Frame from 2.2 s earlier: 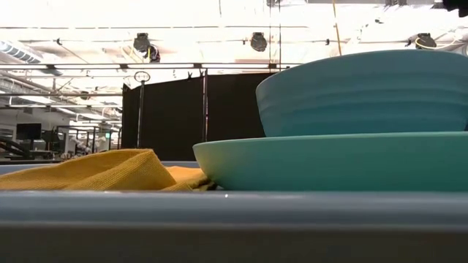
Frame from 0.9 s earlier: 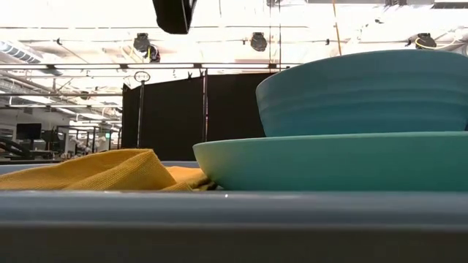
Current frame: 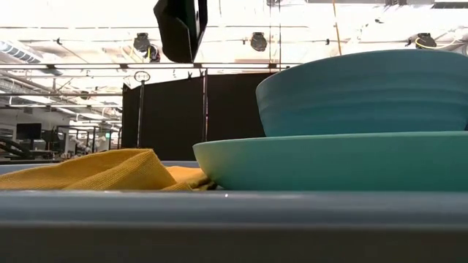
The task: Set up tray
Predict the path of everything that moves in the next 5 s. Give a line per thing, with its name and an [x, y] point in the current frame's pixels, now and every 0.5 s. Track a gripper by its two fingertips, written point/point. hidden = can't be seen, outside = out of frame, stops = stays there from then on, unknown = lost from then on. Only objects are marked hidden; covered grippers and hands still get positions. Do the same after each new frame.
metal spoon with coral handle: hidden hidden hidden hidden hidden hidden [111, 108] [117, 122] [119, 132] [121, 147] [125, 152]
robot's right gripper: outside outside outside outside outside outside [152, 44]/[152, 44] [154, 65]/[154, 65] [154, 77]/[154, 77] [153, 97]/[153, 97] [159, 108]/[159, 108]

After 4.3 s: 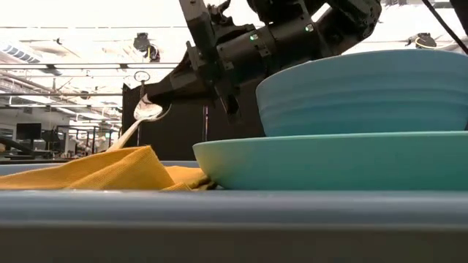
metal spoon with coral handle: [119, 145] [123, 150] [127, 155] [132, 161] [134, 164] [135, 166] [137, 170] [137, 174] stops
robot's right gripper: [153, 95]/[153, 95] [157, 106]/[157, 106] [161, 115]/[161, 115] [169, 129]/[169, 129] [174, 137]/[174, 137] [174, 140]/[174, 140] [173, 148]/[173, 149] [166, 161]/[169, 163] [164, 159]/[168, 162] [156, 149]/[167, 157] [151, 137]/[163, 148]

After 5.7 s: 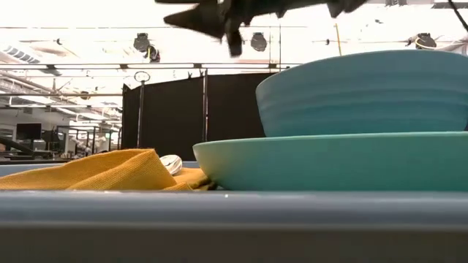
robot's left gripper: outside outside outside outside [241, 52]/[245, 44] [257, 78]/[261, 71] [277, 100]/[280, 94] [283, 90]/[287, 86] [268, 36]/[270, 28] [253, 28]/[253, 19] [249, 29]/[248, 19]
robot's right gripper: [150, 16]/[159, 34] outside outside outside outside outside outside/[348, 1] [340, 0]/[338, 7] [342, 36]/[341, 39] [342, 88]/[339, 90] [358, 117]/[350, 120]

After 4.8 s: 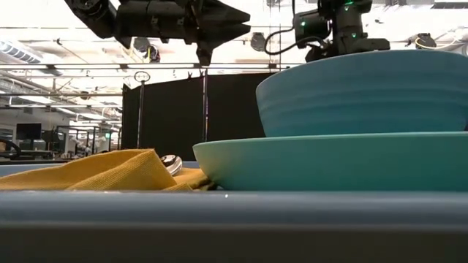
robot's left gripper: [250, 31]/[250, 22] [246, 28]/[245, 18] [239, 34]/[237, 24] [239, 34]/[237, 24] [239, 35]/[237, 25] [238, 38]/[237, 28] stops
robot's right gripper: [357, 105]/[352, 108] [369, 138]/[358, 140] [372, 158]/[356, 158] [380, 166]/[364, 166] [377, 160]/[361, 160] [371, 153]/[355, 154] [383, 167]/[366, 167] [376, 171]/[361, 171] [368, 164]/[355, 163] [376, 172]/[363, 170] [375, 179]/[364, 177]

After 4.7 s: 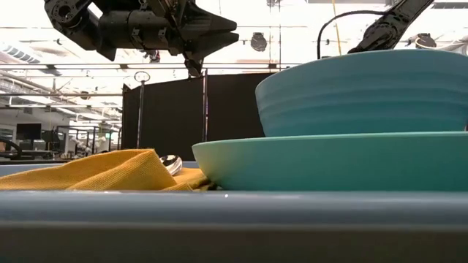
knife with pale yellow handle: hidden hidden hidden hidden hidden [324, 76] [325, 46] [284, 32] [274, 35] [270, 38] [267, 41]
robot's left gripper: [238, 39]/[236, 29] [238, 39]/[236, 29] [238, 40]/[236, 31] [238, 42]/[236, 32] [238, 46]/[238, 36] [238, 46]/[239, 33] outside outside outside outside [228, 16]/[233, 1]
robot's right gripper: [373, 174]/[360, 171] [376, 182]/[367, 180] [368, 177]/[366, 177] [349, 151]/[347, 150] [337, 115]/[335, 114] [322, 75]/[321, 73] [327, 57]/[325, 55] [288, 40]/[286, 36] [274, 49]/[273, 45] [271, 40]/[270, 35] [267, 48]/[265, 43]

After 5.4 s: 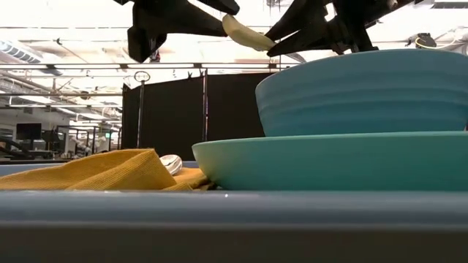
knife with pale yellow handle: [265, 43] [265, 41] [261, 42] [257, 42] [260, 27] hidden hidden hidden hidden hidden hidden
robot's left gripper: [231, 31]/[237, 13] [227, 44]/[235, 29] [227, 44]/[235, 29] [224, 48]/[227, 42] [222, 34]/[225, 28] [202, 13]/[206, 9] outside outside outside outside outside
robot's right gripper: [266, 50]/[265, 45] [267, 45]/[266, 41] [263, 47]/[262, 42] [262, 46]/[261, 42] [254, 26]/[254, 8] outside outside outside outside outside outside

